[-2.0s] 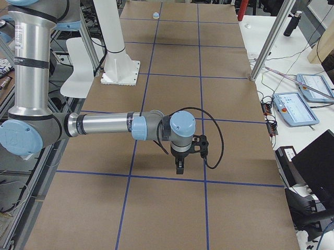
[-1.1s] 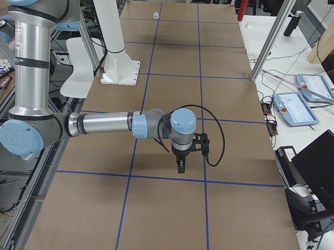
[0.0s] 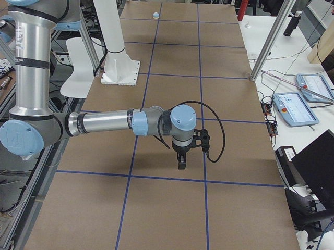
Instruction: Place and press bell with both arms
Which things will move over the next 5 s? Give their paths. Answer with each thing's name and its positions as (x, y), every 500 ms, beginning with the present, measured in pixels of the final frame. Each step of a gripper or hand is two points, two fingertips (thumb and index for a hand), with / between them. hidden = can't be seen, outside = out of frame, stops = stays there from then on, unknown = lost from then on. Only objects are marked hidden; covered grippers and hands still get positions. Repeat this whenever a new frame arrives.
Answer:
human hand: outside outside outside (326, 15)/(322, 16) (325, 16)/(321, 17) (324, 16)/(320, 18) (323, 17)/(319, 19) (322, 17)/(318, 18) (321, 17)/(317, 18) (320, 17)/(316, 17) (319, 16)/(315, 15)
robot's left gripper: outside outside/(170, 1) outside/(165, 5) (153, 5)/(161, 9) (152, 9)/(160, 10) (152, 13)/(160, 14) (153, 16)/(162, 16) (153, 17)/(162, 17) (152, 17)/(161, 17) stops
robot's right gripper: (180, 148)/(181, 166) (180, 147)/(181, 165) (180, 146)/(181, 165) (181, 146)/(182, 164) (181, 145)/(183, 163) (181, 144)/(183, 162) (181, 144)/(182, 163) (181, 144)/(183, 162) (181, 143)/(183, 161) stops

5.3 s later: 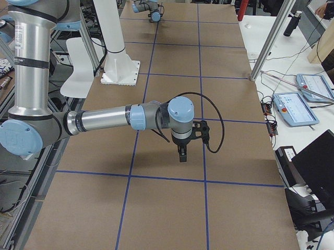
small blue and white bell: hidden hidden hidden hidden hidden hidden hidden hidden hidden (190, 65) (191, 72)
robot's left gripper: (150, 17)/(158, 17) (151, 17)/(156, 17) (150, 12)/(156, 13) (151, 8)/(157, 10) (163, 11)/(168, 13) (177, 16)/(183, 19) (189, 21)/(194, 25) (191, 35)/(194, 40) (192, 53)/(192, 58) (193, 66)/(191, 71) (194, 74)/(192, 79)

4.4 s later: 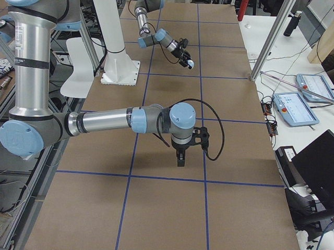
small blue and white bell: (190, 64) (191, 71) (191, 76) stops
robot's left gripper: (193, 64)/(191, 69) (194, 73)/(192, 78) (195, 76)/(192, 81) (194, 77)/(192, 82) (195, 77)/(193, 82) (195, 75)/(193, 82) (197, 74)/(194, 81) (207, 66)/(205, 73) (218, 50)/(216, 58) (222, 36)/(219, 43) (222, 23)/(218, 30)
robot's right gripper: (180, 144)/(181, 163) (180, 145)/(180, 163) (180, 145)/(181, 163) (180, 145)/(181, 163) (180, 144)/(181, 162) (180, 143)/(181, 161) (181, 142)/(182, 161) (187, 137)/(188, 155) (202, 109)/(202, 124) (202, 87)/(202, 93) (197, 76)/(197, 76)

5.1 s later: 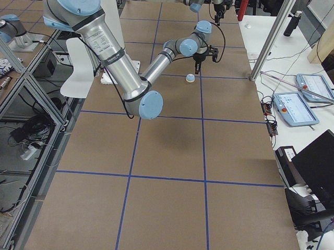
robot's left gripper: (221, 21)/(218, 27) (219, 16)/(215, 23) (218, 15)/(214, 22) (217, 15)/(213, 21) (217, 15)/(213, 21) (217, 15)/(213, 21) (217, 15)/(213, 21) (216, 14)/(212, 20) (211, 6)/(207, 12) outside/(201, 1) outside
robot's right gripper: (196, 74)/(196, 74) (193, 69)/(193, 69) (192, 72)/(192, 72) (191, 75)/(191, 75) (190, 76)/(190, 76) (190, 77)/(190, 77) (191, 73)/(191, 73) (193, 66)/(193, 70) (193, 77)/(194, 87) (192, 104)/(196, 116) (190, 136)/(194, 151)

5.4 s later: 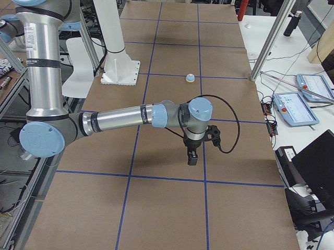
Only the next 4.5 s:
robot's right gripper: (187, 147)/(190, 164) (180, 155)/(180, 172) (177, 157)/(177, 175) stops

